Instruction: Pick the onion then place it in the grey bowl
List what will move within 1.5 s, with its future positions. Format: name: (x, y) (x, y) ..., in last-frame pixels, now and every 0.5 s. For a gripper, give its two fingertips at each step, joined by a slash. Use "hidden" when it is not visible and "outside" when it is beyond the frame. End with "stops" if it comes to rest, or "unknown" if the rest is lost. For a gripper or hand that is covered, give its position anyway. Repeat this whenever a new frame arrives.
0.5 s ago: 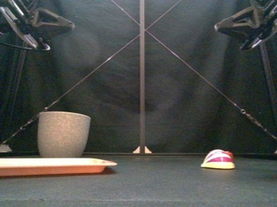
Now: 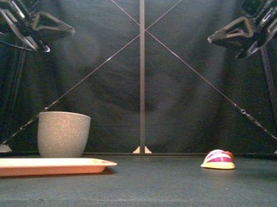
right gripper: (208, 38)/(209, 41) (203, 63)/(201, 80) (213, 136)/(208, 132) (224, 163)/(210, 158)

